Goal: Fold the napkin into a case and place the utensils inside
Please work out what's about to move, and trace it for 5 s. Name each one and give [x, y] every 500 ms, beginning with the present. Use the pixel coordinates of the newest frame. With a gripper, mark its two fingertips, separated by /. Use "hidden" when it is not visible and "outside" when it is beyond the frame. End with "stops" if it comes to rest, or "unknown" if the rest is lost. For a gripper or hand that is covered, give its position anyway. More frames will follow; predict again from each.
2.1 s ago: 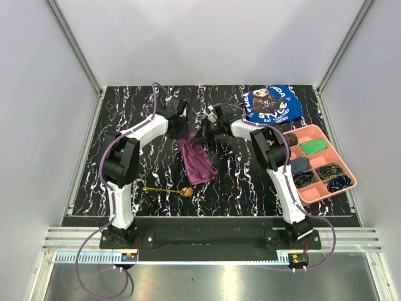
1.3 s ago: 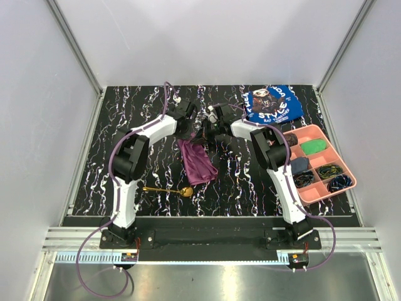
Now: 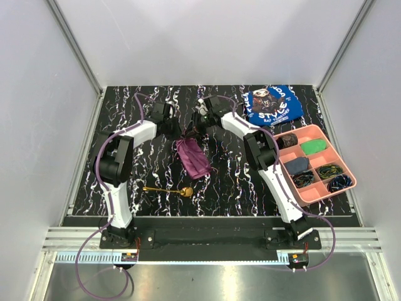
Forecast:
purple napkin: [194, 158] [203, 158] [203, 157] [204, 157] [204, 159] [205, 158] [207, 157] [209, 160] [204, 167] stops
robot's left gripper: [185, 138]/[185, 138] [183, 142]/[183, 142] [181, 143]/[181, 143] [183, 140]/[183, 140] [183, 144]/[183, 144] [183, 140]/[183, 140] [185, 143]/[185, 143] [186, 146]/[186, 145] [183, 148]/[188, 145] [182, 142]/[184, 141] [183, 150]/[185, 150]
robot's right gripper: [183, 137]/[184, 138] [184, 139]/[189, 141] [187, 141]/[191, 142] [186, 139]/[186, 139] [182, 146]/[182, 146] [182, 151]/[182, 151] [184, 149]/[185, 150] [192, 144]/[195, 145] [196, 154]/[196, 154] [196, 153]/[196, 153] [201, 153]/[205, 154]

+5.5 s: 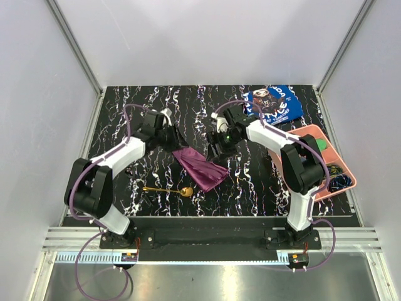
robot's left gripper: [184, 148]/[188, 146] [199, 172]/[200, 171] [199, 174]/[199, 174] [198, 176]/[198, 176] [199, 179]/[199, 179] [204, 178]/[204, 178] [202, 183]/[202, 183] [204, 188]/[204, 188] [205, 189]/[205, 189] stops
robot's right gripper: [207, 161]/[219, 159] [208, 175]/[221, 168] [213, 174]/[221, 170] [215, 173]/[218, 172] [212, 174]/[212, 174] [207, 180]/[207, 180] [207, 181]/[207, 181] [205, 180]/[211, 179] [205, 186]/[211, 185] [206, 188]/[212, 186] [210, 187]/[210, 187]

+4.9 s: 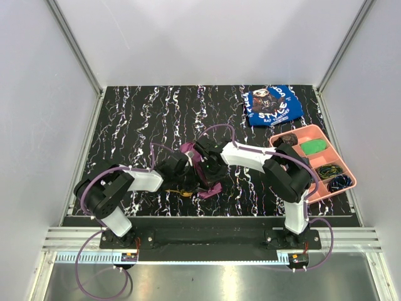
robot's left gripper: [208, 189]/[208, 189] [205, 190]/[205, 190] [197, 189]/[197, 189] [205, 186]/[205, 186] [202, 188]/[202, 188] [192, 155]/[195, 153] [195, 158]/[197, 157] [189, 161]/[195, 157] [192, 157]/[192, 157] [187, 155]/[187, 155] [181, 153]/[186, 151]
robot's right gripper: [210, 187]/[210, 187] [206, 182]/[206, 182] [207, 182]/[207, 182] [203, 183]/[203, 183] [206, 188]/[206, 188] [203, 188]/[203, 188] [202, 188]/[202, 188] [202, 188]/[202, 188] stops

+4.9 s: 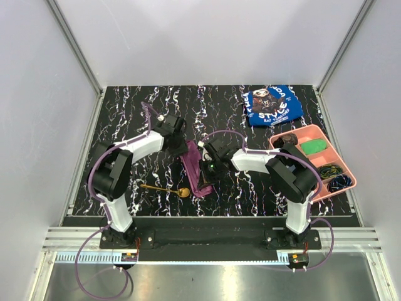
robot's left gripper: [182, 154]/[186, 152] [188, 151]/[191, 149] [190, 156]/[193, 154] [187, 159]/[191, 157] [187, 155]/[188, 155] [182, 148]/[182, 148] [180, 147]/[180, 147] [177, 143]/[177, 143] [179, 149]/[179, 149] [170, 144]/[171, 143] [161, 143]/[163, 142]
robot's right gripper: [199, 188]/[199, 188] [199, 188]/[199, 188] [199, 189]/[199, 189] [198, 189]/[198, 189] [198, 189]/[198, 189] [198, 190]/[198, 190] [196, 191]/[201, 191] [193, 167]/[202, 167] [197, 173]/[197, 173] [193, 173]/[199, 172] [184, 166]/[197, 161]

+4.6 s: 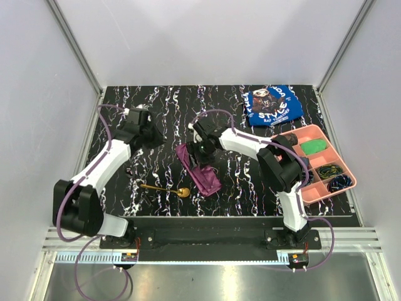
purple napkin: [199, 170] [199, 171] [198, 172] [190, 175] [196, 167] [201, 164] [206, 162] [206, 162] stops
robot's left gripper: [165, 141]/[166, 141] [161, 143]/[162, 142] [154, 143]/[156, 142] [154, 146]/[156, 144] [160, 147]/[161, 146] [180, 154]/[182, 153] [195, 148]/[196, 147] [200, 144]/[201, 144] [189, 141]/[197, 138] [160, 180]/[170, 177] [154, 168]/[161, 165]
robot's right gripper: [191, 170]/[200, 168] [186, 169]/[198, 163] [190, 167]/[193, 165] [185, 169]/[185, 169] [189, 156]/[189, 156] [199, 154]/[201, 156] [217, 145]/[226, 147] [213, 183]/[216, 183] [212, 175]/[222, 174] [191, 178]/[204, 177] [187, 193]/[193, 193]

